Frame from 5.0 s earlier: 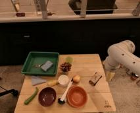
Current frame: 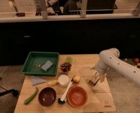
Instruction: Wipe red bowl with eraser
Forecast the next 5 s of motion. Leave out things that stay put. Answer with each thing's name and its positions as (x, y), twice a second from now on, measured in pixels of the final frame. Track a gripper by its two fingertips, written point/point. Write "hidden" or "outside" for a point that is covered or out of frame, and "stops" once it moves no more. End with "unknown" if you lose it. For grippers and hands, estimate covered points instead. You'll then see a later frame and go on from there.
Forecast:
robot's right gripper: (101, 83)/(91, 71) (101, 83)/(91, 72) (100, 83)/(90, 72) (100, 84)/(90, 73) (100, 84)/(90, 74) (100, 84)/(89, 74) (100, 84)/(89, 74) (99, 84)/(89, 74) (98, 83)/(90, 75) (97, 82)/(89, 75) (95, 80)/(91, 77)

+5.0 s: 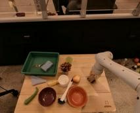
rectangular eraser: (93, 78) (92, 79) (91, 80) (90, 81) (89, 83) (89, 84) (88, 85) (87, 87) (86, 88) (85, 89) (83, 90)
robot's right gripper: (95, 80)/(91, 77) (95, 77)/(93, 76) (95, 76)/(94, 75) (95, 75)/(94, 75) (94, 76)/(93, 75) (93, 77)/(92, 77) (93, 79)/(92, 79) (91, 82)/(90, 81) (89, 85)/(88, 85) (88, 88)/(87, 87) (85, 90)/(84, 89)

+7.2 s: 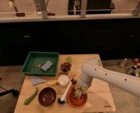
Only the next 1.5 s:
robot's right gripper: (81, 93)/(80, 92) (80, 95)/(79, 94) (81, 96)/(80, 95) (79, 92)/(78, 92)

